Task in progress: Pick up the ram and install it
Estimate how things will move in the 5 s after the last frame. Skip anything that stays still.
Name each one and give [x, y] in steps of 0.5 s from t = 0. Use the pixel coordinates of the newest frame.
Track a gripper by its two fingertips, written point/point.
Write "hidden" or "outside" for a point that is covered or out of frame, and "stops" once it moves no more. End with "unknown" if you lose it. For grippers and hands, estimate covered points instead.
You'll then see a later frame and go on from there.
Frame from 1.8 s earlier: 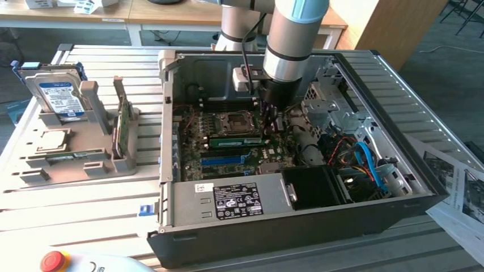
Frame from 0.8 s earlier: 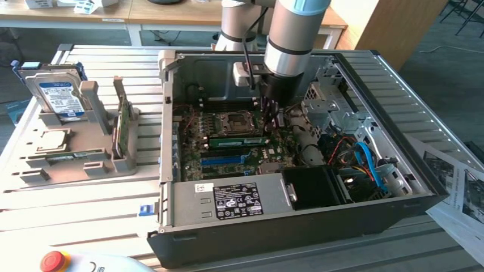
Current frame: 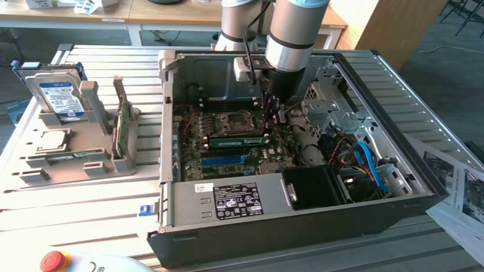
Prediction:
gripper: [266, 133]/[266, 133] [265, 133]/[266, 133] [263, 132]/[263, 133] [259, 132]/[259, 133] [254, 133]/[254, 133] [249, 133]/[249, 133] [243, 133]/[243, 133] [237, 134]/[237, 134] stops

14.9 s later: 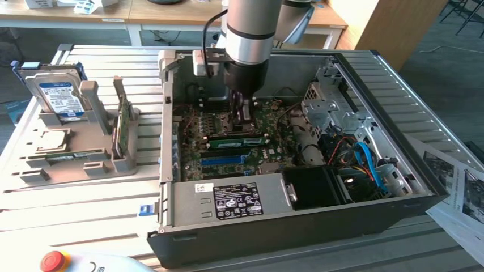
gripper: [235, 130]/[235, 130] [236, 126]/[236, 126] [237, 121]/[237, 121] [237, 116]/[237, 116] [238, 112]/[238, 113] [239, 108]/[239, 108] [239, 104]/[239, 104] [240, 99]/[240, 99] [241, 95]/[241, 95] stops

